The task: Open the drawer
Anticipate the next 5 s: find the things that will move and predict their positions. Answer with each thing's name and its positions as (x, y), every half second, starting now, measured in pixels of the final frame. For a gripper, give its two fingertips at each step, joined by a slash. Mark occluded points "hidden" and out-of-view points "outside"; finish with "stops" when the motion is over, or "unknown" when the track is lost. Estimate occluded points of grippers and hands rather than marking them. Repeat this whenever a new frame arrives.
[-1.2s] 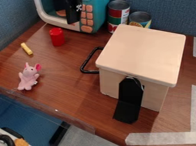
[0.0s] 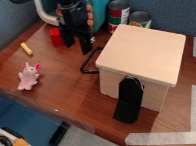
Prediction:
wooden drawer with red front: (131, 66) (131, 66) (131, 66) (127, 65) (124, 64) (118, 63) (111, 62) (104, 62) (98, 61) (92, 60) (89, 59)
black robot gripper: (70, 47)/(87, 54) (70, 57)/(86, 62) (75, 62)/(90, 65) (74, 61)/(86, 63) (74, 60)/(81, 62) (70, 60)/(75, 62) (63, 59)/(68, 61) (56, 58)/(61, 61) (49, 57)/(55, 60) (43, 56)/(49, 59) (39, 55)/(45, 58)

